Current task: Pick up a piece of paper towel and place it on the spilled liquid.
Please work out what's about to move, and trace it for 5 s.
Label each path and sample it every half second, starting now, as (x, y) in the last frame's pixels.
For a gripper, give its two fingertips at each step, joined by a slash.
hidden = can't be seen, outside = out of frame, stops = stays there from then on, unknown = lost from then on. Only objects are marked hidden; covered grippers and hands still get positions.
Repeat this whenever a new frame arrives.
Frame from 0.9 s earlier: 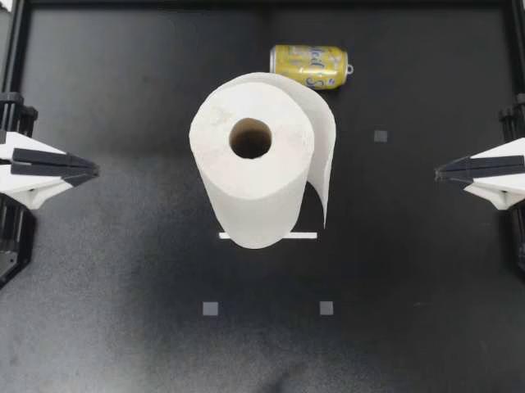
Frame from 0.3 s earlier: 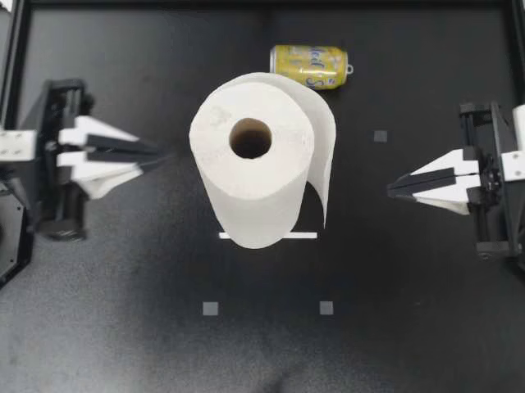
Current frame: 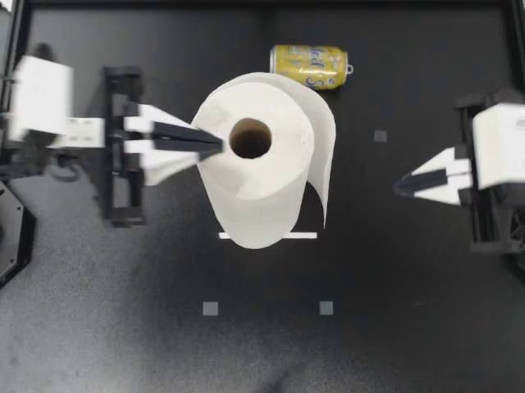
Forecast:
white paper towel sheet: (310, 141) (310, 141) (311, 142) (310, 142) (311, 142) (314, 139) (321, 143) (353, 153) (383, 171) (390, 147) (391, 107)
robot's left gripper: (221, 139)/(221, 146) (253, 137)/(254, 144) (242, 141)/(243, 148) (239, 142)/(239, 149) (238, 142)/(238, 149) (240, 141)/(241, 148) (240, 142)/(240, 149) (238, 135)/(238, 142) (237, 135)/(238, 141) (246, 127)/(246, 133) (247, 112)/(247, 119)
robot's right gripper: (402, 191)/(402, 186) (401, 190)/(404, 186) (341, 222)/(353, 210) (298, 232)/(355, 194) (301, 181)/(361, 153) (303, 154)/(349, 133) (330, 148)/(330, 148) (376, 164)/(376, 164) (432, 167)/(432, 167) (418, 129)/(418, 129) (413, 80)/(413, 80)

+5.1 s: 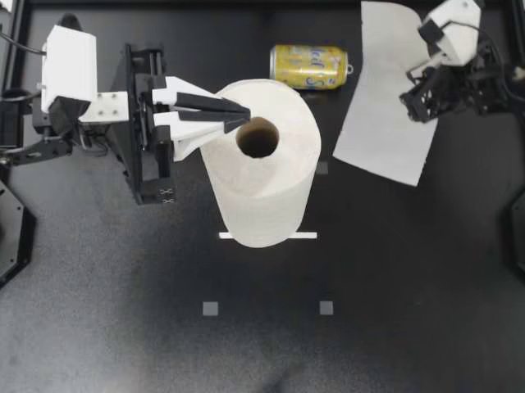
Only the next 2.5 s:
white paper towel sheet: (391, 97) (384, 72) (382, 75) (395, 66) stops
robot's left gripper: (246, 113)/(247, 119) (244, 112)/(245, 119) (244, 112)/(245, 119) (244, 112)/(245, 119) (229, 115)/(230, 123) (200, 148)/(200, 156)
robot's right gripper: (409, 74)/(409, 74) (393, 54)/(393, 54) (386, 61)/(413, 40) (388, 42)/(425, 7) (374, 71)/(412, 34) (363, 176)/(365, 162)

